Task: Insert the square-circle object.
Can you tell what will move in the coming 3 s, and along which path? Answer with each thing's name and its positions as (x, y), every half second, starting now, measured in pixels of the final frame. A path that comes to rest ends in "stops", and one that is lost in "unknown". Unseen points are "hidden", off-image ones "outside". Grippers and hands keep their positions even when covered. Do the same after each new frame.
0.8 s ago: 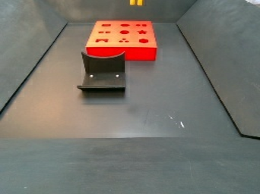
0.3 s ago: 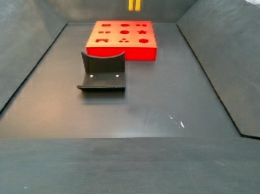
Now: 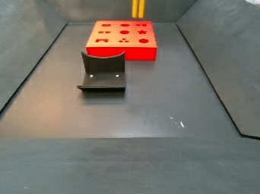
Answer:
yellow two-pronged square-circle peg: (138, 8) (143, 10) stops

